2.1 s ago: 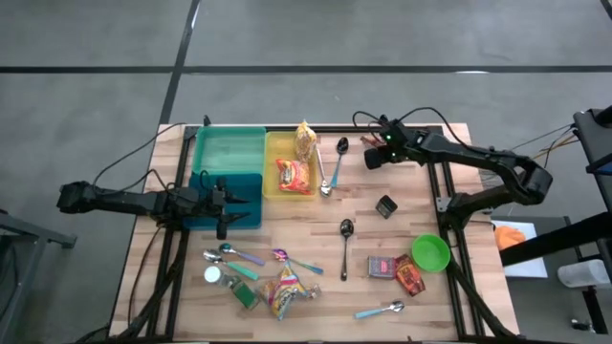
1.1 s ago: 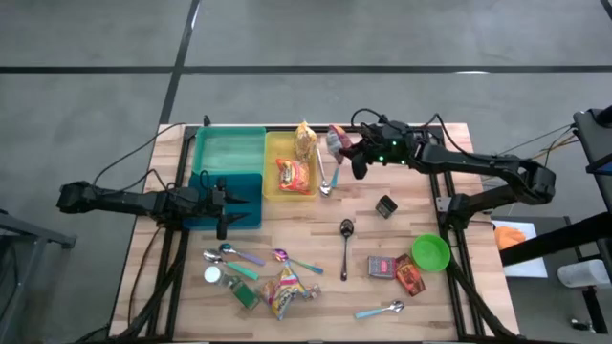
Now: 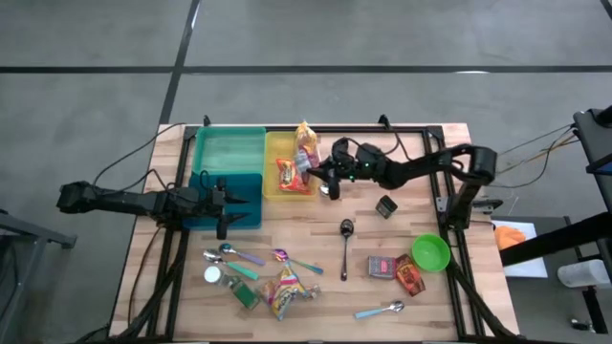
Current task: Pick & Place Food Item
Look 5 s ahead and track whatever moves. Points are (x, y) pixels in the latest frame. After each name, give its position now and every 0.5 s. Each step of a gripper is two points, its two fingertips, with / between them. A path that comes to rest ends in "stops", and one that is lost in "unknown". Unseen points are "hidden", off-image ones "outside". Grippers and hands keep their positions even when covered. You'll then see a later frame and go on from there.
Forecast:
pink and purple snack bag: (305, 162) (303, 169) (301, 170) (300, 169) (298, 168) (296, 168) (294, 168) (299, 171) stops
robot's right gripper: (307, 170)/(307, 168) (307, 176)/(308, 175) (305, 175)/(306, 174) (302, 175)/(304, 171) (296, 175)/(301, 165) (295, 173)/(299, 162) (294, 170)/(298, 157) (300, 167)/(304, 154) (320, 172)/(323, 159) (344, 177)/(347, 164) (355, 182)/(358, 169)

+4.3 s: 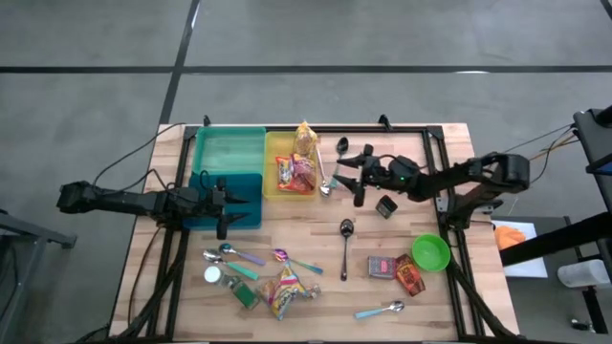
robot's left gripper: (250, 203)/(250, 214) (250, 203)/(250, 214) (250, 203)/(250, 214) (250, 203)/(250, 214) (250, 203)/(250, 214) (250, 203)/(250, 214) (250, 203)/(251, 214) (252, 205)/(252, 215) (271, 204)/(275, 214) (285, 209)/(291, 217) (276, 228)/(285, 233)
robot's right gripper: (334, 175)/(337, 162) (355, 177)/(359, 164) (359, 180)/(363, 167) (367, 178)/(372, 166) stops

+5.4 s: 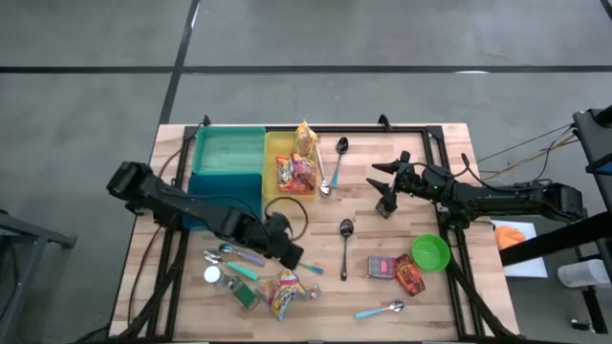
robot's left gripper: (287, 249)/(297, 256) (296, 276)/(307, 288) (302, 282)/(311, 296) (299, 285)/(306, 302) (301, 280)/(301, 300) (305, 282)/(303, 303) (300, 279)/(297, 298) (301, 278)/(299, 298) (300, 273)/(298, 292) stops

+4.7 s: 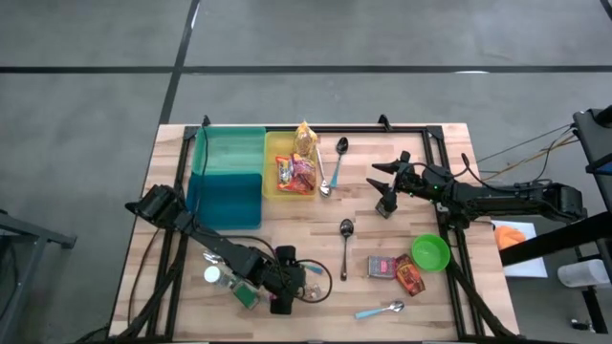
colorful striped snack bag: (283, 290) (283, 290) (283, 290) (283, 290) (283, 289) (284, 287) (286, 281) (291, 269) (298, 249) (299, 217) (288, 183)
robot's left gripper: (300, 273)/(299, 292) (300, 273)/(298, 292) (300, 274)/(299, 291) (299, 279)/(299, 286) (300, 278)/(300, 284) (301, 278)/(301, 278) (302, 272)/(302, 272) (304, 258)/(304, 258) (311, 236)/(311, 236) (313, 203)/(313, 204) (292, 157)/(292, 157)

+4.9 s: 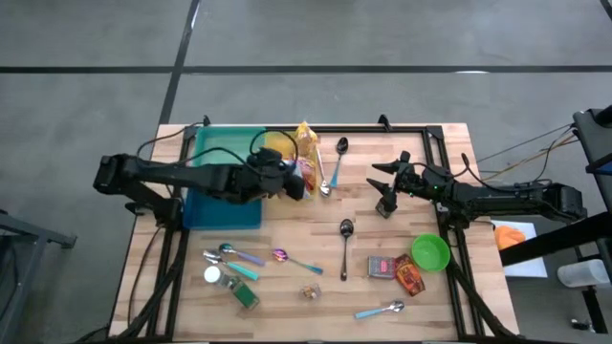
colorful striped snack bag: (289, 185) (286, 171) stops
robot's left gripper: (294, 163)/(295, 163) (286, 146)/(286, 146) (290, 150)/(290, 150) (284, 160)/(285, 160) (282, 156)/(292, 164) (282, 153)/(296, 165) (289, 146)/(302, 161) (280, 159)/(295, 176) (263, 182)/(281, 196) (247, 213)/(267, 223) (223, 256)/(245, 262)

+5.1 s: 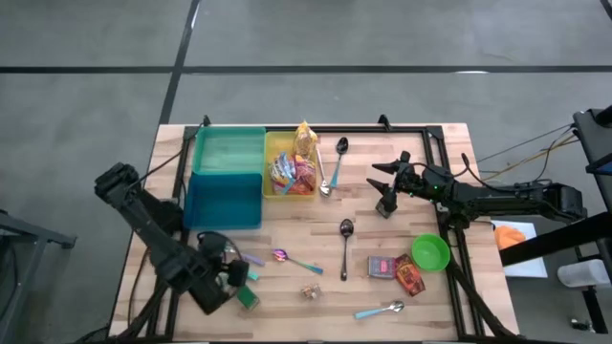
clear bottle with white cap: (218, 277) hidden hidden hidden hidden hidden hidden (226, 266) (234, 249) (242, 218) (243, 182)
robot's left gripper: (218, 262)/(241, 268) (203, 272)/(226, 282) (203, 272)/(224, 283) (206, 272)/(227, 283) (208, 272)/(226, 281) (212, 273)/(223, 278) (214, 272)/(224, 277) (219, 269)/(229, 274) (232, 247)/(242, 253) (239, 216)/(249, 220) (240, 178)/(251, 181)

